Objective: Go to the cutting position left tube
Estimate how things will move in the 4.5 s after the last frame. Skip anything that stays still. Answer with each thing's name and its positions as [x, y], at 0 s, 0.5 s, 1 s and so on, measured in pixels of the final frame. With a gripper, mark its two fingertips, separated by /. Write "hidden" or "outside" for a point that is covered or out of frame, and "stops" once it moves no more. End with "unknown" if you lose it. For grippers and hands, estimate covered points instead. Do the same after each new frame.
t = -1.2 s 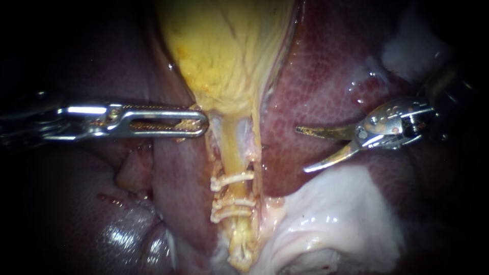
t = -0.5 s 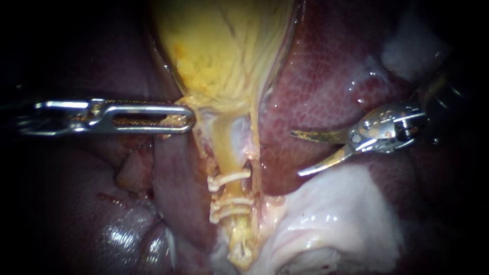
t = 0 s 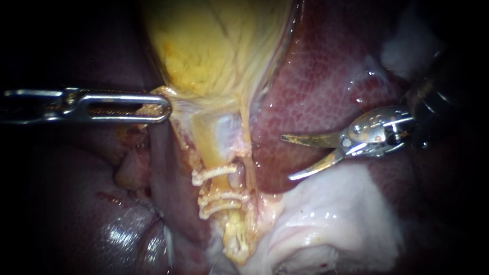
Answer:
yellowish duct with white clips: [219, 180] [216, 179] [214, 179] [213, 179] [212, 179] [209, 180] stops
left gripper: [170, 109]/[169, 106] [167, 109]/[165, 106] [163, 110]/[162, 106] [161, 111]/[160, 108] [161, 110]/[159, 107] [159, 105]/[158, 102] [162, 104]/[160, 101] [164, 101]/[163, 98] [169, 99]/[167, 96] [170, 99]/[168, 95]
right gripper: [281, 137]/[289, 178] [254, 152]/[259, 192] [232, 166]/[234, 203] [226, 172]/[224, 206] [220, 173]/[212, 205] [215, 180]/[211, 212] [206, 181]/[202, 211] [198, 180]/[193, 210] [189, 176]/[185, 208] [185, 174]/[183, 207]

